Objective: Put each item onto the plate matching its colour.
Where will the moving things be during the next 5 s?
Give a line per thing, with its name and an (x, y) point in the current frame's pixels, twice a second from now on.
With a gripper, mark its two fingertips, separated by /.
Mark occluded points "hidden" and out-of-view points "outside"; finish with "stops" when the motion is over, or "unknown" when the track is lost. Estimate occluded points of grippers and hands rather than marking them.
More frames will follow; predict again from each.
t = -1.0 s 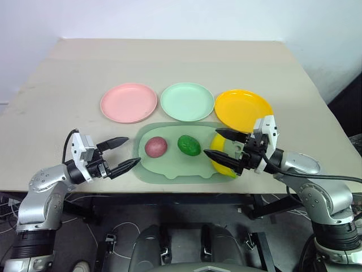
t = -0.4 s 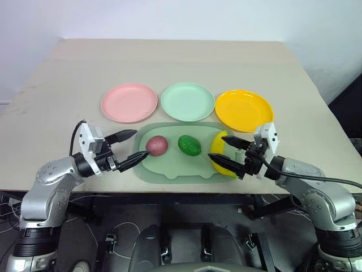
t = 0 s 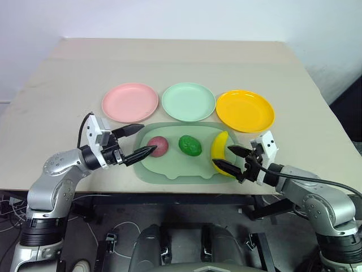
yellow banana: (219, 155) (219, 155) (224, 130) (231, 120) (235, 112) (235, 112) (235, 112) (235, 112) (230, 110) stops
green avocado: (189, 145) (189, 145) (189, 145) (189, 145) (189, 145) (189, 145) (186, 146) (181, 139) (181, 111) (186, 108) (190, 108)
reddish-purple passion fruit: (156, 147) (156, 147) (156, 147) (155, 146) (155, 146) (155, 146) (155, 146) (154, 146) (150, 147) stops
left gripper: (145, 125)/(157, 146) (144, 130)/(156, 150) (143, 130)/(155, 149) (142, 129)/(156, 148) (141, 130)/(156, 150) (141, 131)/(155, 151) (140, 130)/(154, 150) (136, 130)/(150, 149) (132, 135)/(146, 153) (131, 138)/(145, 157) (136, 134)/(150, 151)
right gripper: (227, 147)/(212, 160) (223, 155)/(208, 166) (231, 137)/(218, 145) (235, 124)/(221, 132) (240, 112)/(223, 120) (209, 118)/(194, 128) (192, 138)/(177, 148) (188, 133)/(176, 144) (187, 105)/(176, 115) (189, 103)/(176, 115) (194, 112)/(178, 127)

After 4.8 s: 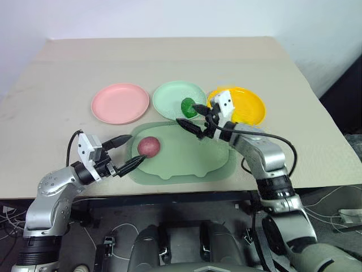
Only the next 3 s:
reddish-purple passion fruit: (149, 147) (152, 146) (152, 146) (126, 119) (114, 108) (121, 113) (133, 111)
left gripper: (132, 136)/(147, 155) (140, 130)/(156, 146) (152, 133)/(163, 146) (128, 109)/(142, 118) (113, 100)/(129, 104) (114, 106)/(133, 111) (109, 108)/(129, 123)
right gripper: (192, 105)/(175, 120) (199, 121)/(183, 137) (209, 118)/(192, 132) (211, 118)/(194, 131) (208, 118)/(191, 131) (208, 118)/(191, 130) (212, 123)/(195, 136)

